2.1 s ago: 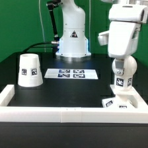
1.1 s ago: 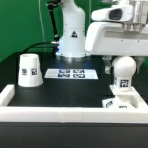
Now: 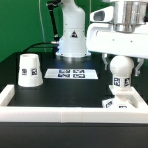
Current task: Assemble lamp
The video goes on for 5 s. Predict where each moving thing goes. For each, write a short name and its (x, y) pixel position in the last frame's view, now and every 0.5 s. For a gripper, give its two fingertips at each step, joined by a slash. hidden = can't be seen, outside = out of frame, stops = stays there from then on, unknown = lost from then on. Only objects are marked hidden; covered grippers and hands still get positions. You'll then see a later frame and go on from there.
white lamp bulb: (122, 73) (122, 73) (123, 72) (126, 71) (123, 71) (117, 71) (115, 71) (115, 71) (114, 71) stops
white lamp base: (120, 102) (120, 102) (119, 101) (117, 99) (115, 99) (113, 100) (112, 100) (112, 100) (111, 100) stops
gripper: (111, 71)/(133, 75) (116, 70)/(132, 75) (121, 70)/(130, 76) (129, 69)/(129, 75) (130, 68)/(130, 75) (127, 64)/(137, 72) (128, 62)/(140, 70) (117, 61)/(136, 70) (87, 62)/(105, 69) (77, 61)/(94, 66) (66, 58)/(86, 60)

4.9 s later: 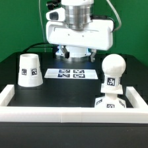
white conical lamp shade: (30, 71) (30, 71) (30, 71) (30, 71) (30, 71) (30, 71) (34, 72) (43, 70) (62, 60) (72, 54) (82, 50)
gripper: (69, 59)/(89, 62) (57, 54)/(77, 56) (48, 54)/(69, 55) (33, 51)/(53, 51) (31, 55)/(49, 57) (31, 60)/(50, 62) (38, 61)/(43, 62) (52, 61)/(53, 61) (76, 48)/(77, 48) (78, 46)/(79, 46) (92, 36)/(94, 35)

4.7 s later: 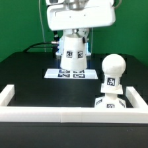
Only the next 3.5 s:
white lamp bulb: (114, 71) (113, 71) (113, 71) (112, 72) (110, 72) (107, 72) (106, 72) (105, 72)
white lamp base: (111, 100) (111, 100) (110, 100) (109, 100) (107, 101) (104, 101) (103, 101) (102, 101)
white conical lamp shade: (74, 53) (88, 48) (102, 43) (109, 44) (108, 54) (107, 63) (105, 73) (104, 75)
gripper: (80, 44)/(82, 44) (101, 28)/(102, 28) (116, 15)/(118, 14) (123, 28)/(125, 27) (123, 35)/(125, 35) (120, 50)/(122, 50) (116, 55)/(123, 55) (106, 45)/(134, 45)

